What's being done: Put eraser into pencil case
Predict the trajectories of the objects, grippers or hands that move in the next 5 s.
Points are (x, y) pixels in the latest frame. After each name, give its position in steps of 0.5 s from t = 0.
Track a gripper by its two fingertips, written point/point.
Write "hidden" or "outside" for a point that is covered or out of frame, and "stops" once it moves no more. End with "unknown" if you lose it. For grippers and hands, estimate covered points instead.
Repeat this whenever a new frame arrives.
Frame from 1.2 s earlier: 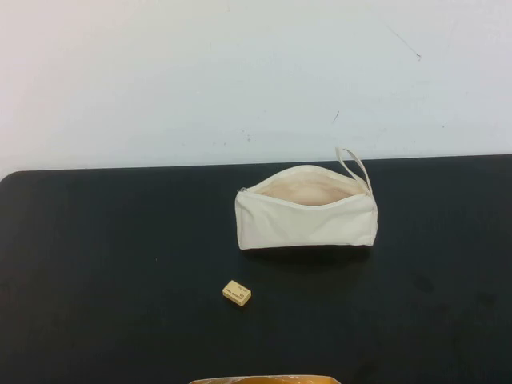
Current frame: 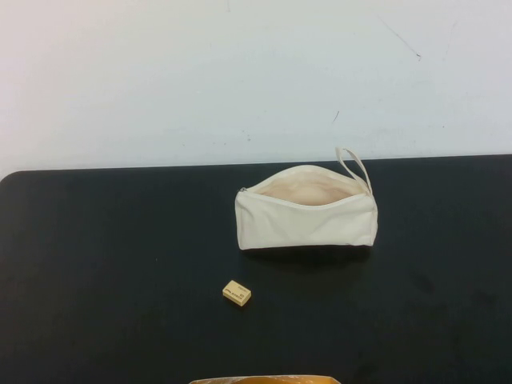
robot's left gripper: outside outside outside outside outside/(0, 327) (95, 258)/(96, 258) (198, 261)/(210, 269) (218, 278)/(246, 300) (226, 285)/(254, 304) (227, 286)/(244, 297) (282, 122)/(304, 123)

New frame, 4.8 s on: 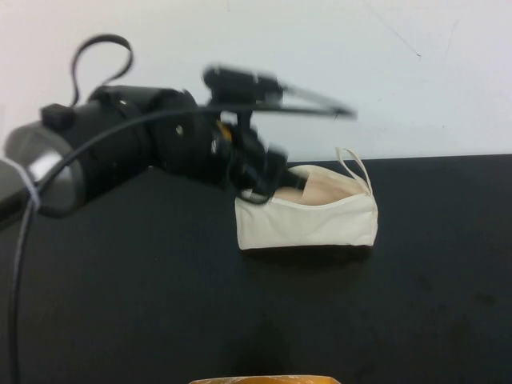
robot's left gripper: (263, 174)/(284, 181) (314, 147)/(335, 151) (308, 161)/(340, 168) (263, 133)/(264, 133) (137, 239)/(137, 239) outside outside outside stops

